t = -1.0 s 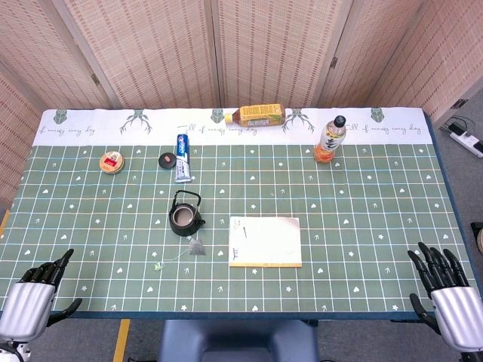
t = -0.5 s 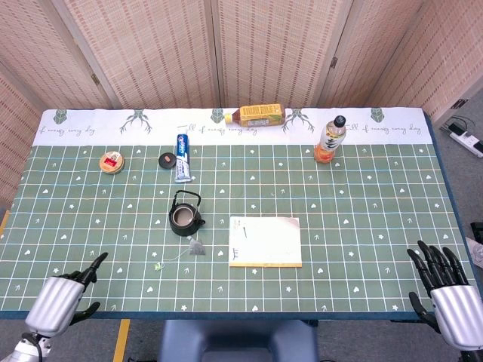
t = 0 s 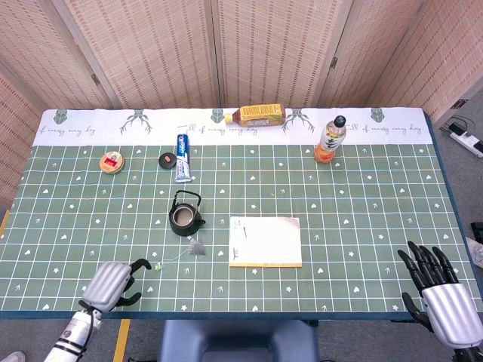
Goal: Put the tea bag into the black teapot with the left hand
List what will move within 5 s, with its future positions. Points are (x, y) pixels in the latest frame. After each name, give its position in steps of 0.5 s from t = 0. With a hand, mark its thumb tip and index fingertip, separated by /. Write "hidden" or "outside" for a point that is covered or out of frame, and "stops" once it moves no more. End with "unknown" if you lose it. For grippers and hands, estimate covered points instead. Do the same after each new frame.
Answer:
tea bag with string and tag: (195, 248) (195, 248) (195, 248) (195, 248) (195, 248) (195, 248) (195, 248) (195, 248) (195, 248) (196, 247) (199, 233)
left robot hand: (140, 294)/(150, 267) (161, 281)/(168, 256) (159, 279)/(165, 258) (157, 275)/(163, 262) (157, 272)/(162, 264) (155, 270)/(158, 266) (153, 267)/(156, 264) (152, 259)/(155, 256) (155, 250)/(158, 247) (171, 234)/(176, 228) (189, 211)/(193, 206)

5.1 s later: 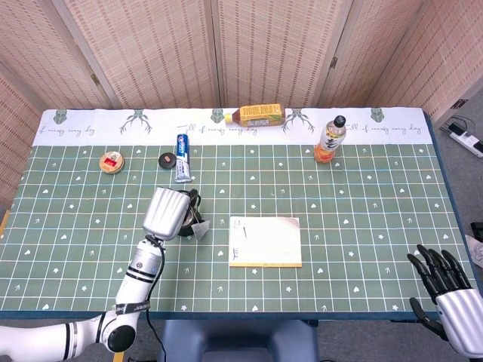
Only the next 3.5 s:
tea bag with string and tag: (200, 229) (194, 211) (188, 211) (183, 217) stops
left robot hand: (192, 207)/(196, 201) (185, 192)/(188, 186) (171, 187)/(175, 183) (155, 199)/(158, 196) (149, 226)/(156, 201) (146, 244)/(147, 199) (99, 256)/(87, 206) (45, 278)/(20, 227)
right robot hand: (413, 299)/(409, 255) (417, 293)/(415, 249) (419, 289)/(419, 244) (417, 289)/(415, 245) stops

